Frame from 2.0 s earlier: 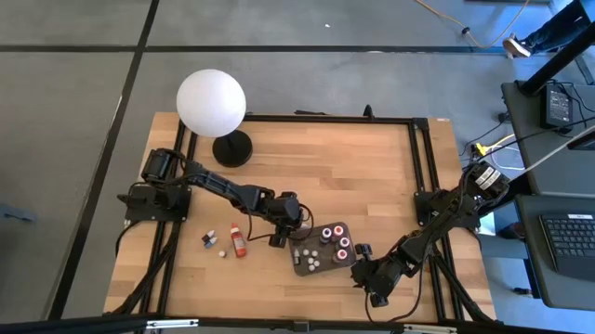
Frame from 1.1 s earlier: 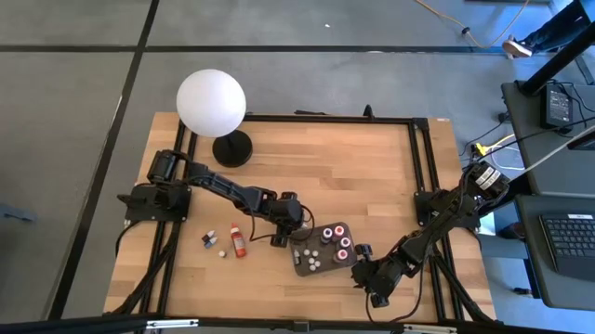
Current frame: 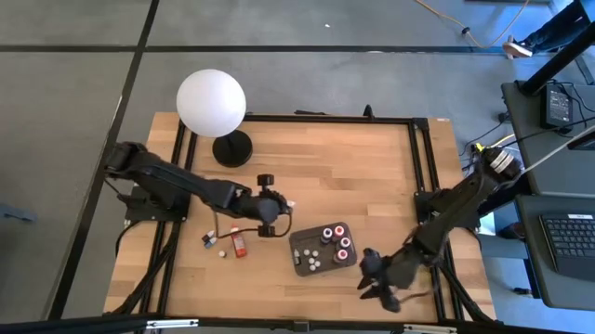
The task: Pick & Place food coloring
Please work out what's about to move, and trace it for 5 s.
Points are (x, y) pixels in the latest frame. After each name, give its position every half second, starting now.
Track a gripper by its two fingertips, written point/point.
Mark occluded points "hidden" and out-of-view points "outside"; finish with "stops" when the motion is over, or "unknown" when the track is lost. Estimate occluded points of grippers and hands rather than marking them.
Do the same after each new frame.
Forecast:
small white-capped dropper bottle: (289, 204) (302, 234) (303, 236) (303, 236) (303, 237) (303, 237) (303, 237) (303, 238) hidden hidden hidden
robot's left gripper: (284, 202)/(284, 206) (300, 230)/(299, 235) (302, 233)/(301, 238) (301, 234)/(300, 239) (300, 234)/(300, 239) (300, 234)/(299, 239) (300, 237)/(299, 241) (301, 230)/(299, 239) (287, 228)/(286, 240) stops
robot's right gripper: (360, 298)/(358, 289) (351, 276)/(346, 266) (332, 263)/(329, 253) (321, 246)/(318, 226) (309, 241)/(306, 226) (302, 245)/(298, 233) (302, 242)/(300, 236) (306, 241)/(304, 236) (313, 245)/(312, 241) stops

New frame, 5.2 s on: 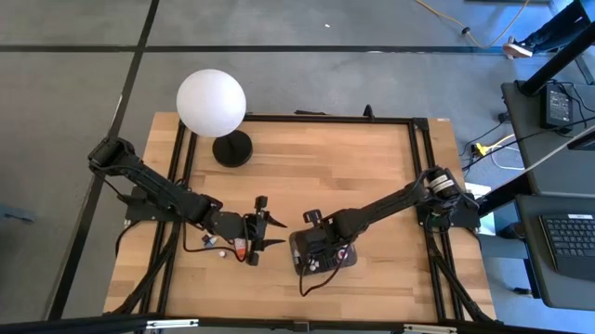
robot's left gripper: (287, 227)/(285, 240) (287, 227)/(285, 240) (287, 228)/(285, 240) (282, 241)/(279, 253) (274, 261)/(269, 272) (278, 246)/(273, 262) (246, 226)/(252, 237) (236, 222)/(248, 227) (237, 225)/(250, 227) (232, 233)/(245, 234) (233, 241)/(246, 243)
robot's right gripper: (312, 247)/(310, 242) (312, 248)/(310, 242) (309, 248)/(307, 241) (332, 260)/(331, 252) (349, 252)/(349, 244) (357, 252)/(357, 243) (353, 251)/(352, 243) stops

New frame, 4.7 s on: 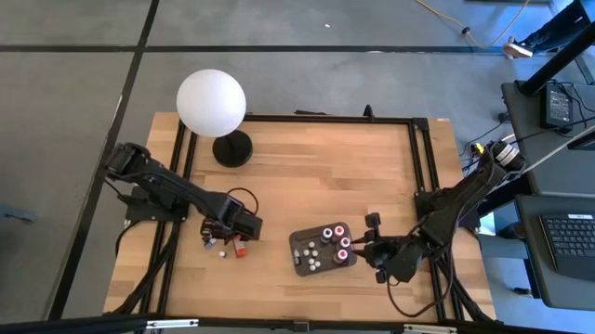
red food coloring bottle: (238, 241) (246, 232) (254, 224) (294, 200) (327, 183) (333, 192) stops
robot's left gripper: (229, 238)/(243, 239) (237, 242)/(246, 246) (256, 221)/(262, 224) (312, 175)/(315, 181) (331, 180)/(333, 186) (339, 190)/(340, 197) stops
robot's right gripper: (352, 251)/(350, 243) (351, 251)/(350, 243) (351, 251)/(350, 244) (348, 248)/(347, 240) (346, 248)/(346, 240) (345, 247)/(345, 239) (345, 247)/(345, 239) (338, 235)/(340, 220) (339, 200)/(343, 183) (337, 196)/(339, 180) (336, 198)/(337, 184)

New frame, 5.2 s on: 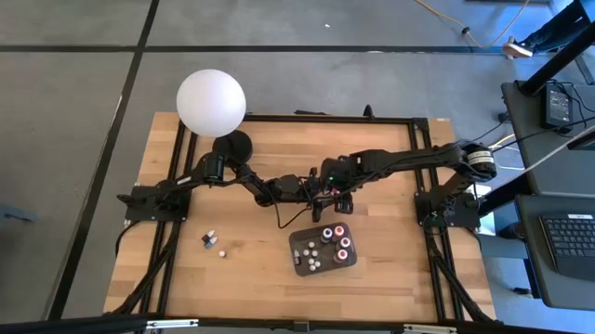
red food coloring bottle: (335, 194) (335, 194) (334, 193) (333, 200) (334, 236) hidden hidden hidden hidden hidden (332, 243)
robot's right gripper: (335, 198)/(336, 185) (334, 197)/(335, 188) (335, 196)/(336, 189) (338, 190)/(339, 182) (338, 244)/(338, 235) (329, 264)/(328, 255) (335, 262)/(334, 253) (333, 254)/(332, 245) (333, 251)/(332, 242) (331, 251)/(329, 236) (352, 252)/(352, 235)

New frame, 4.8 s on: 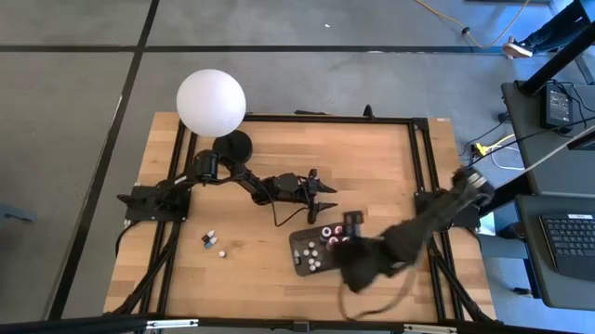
small dark bottle with white cap: (222, 254) (222, 254) (222, 254) hidden hidden hidden hidden (265, 281) (279, 294) (289, 303) (287, 302)
robot's left gripper: (338, 193)/(338, 205) (315, 203)/(313, 216) (247, 224)/(250, 236) (226, 245)/(227, 258) (222, 247)/(223, 260) (222, 247)/(223, 260) (222, 249)/(222, 259) (223, 253)/(223, 256) (238, 246)/(238, 246) (239, 245)/(239, 245) (242, 241)/(242, 241)
robot's right gripper: (338, 253)/(336, 236) (363, 240)/(367, 224) (362, 231)/(368, 216) stops

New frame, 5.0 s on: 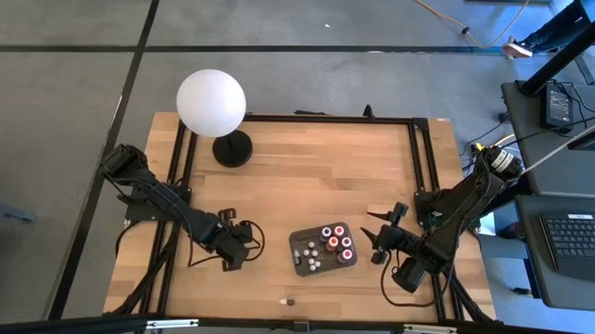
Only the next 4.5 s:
robot's left gripper: (242, 241)/(242, 241) (247, 241)/(247, 243) (250, 235)/(252, 243) (256, 234)/(259, 245) (265, 246)/(266, 256) (285, 257)/(283, 266) (294, 284)/(289, 290) (296, 291)/(293, 294) (300, 285)/(297, 289) (304, 278)/(297, 288)

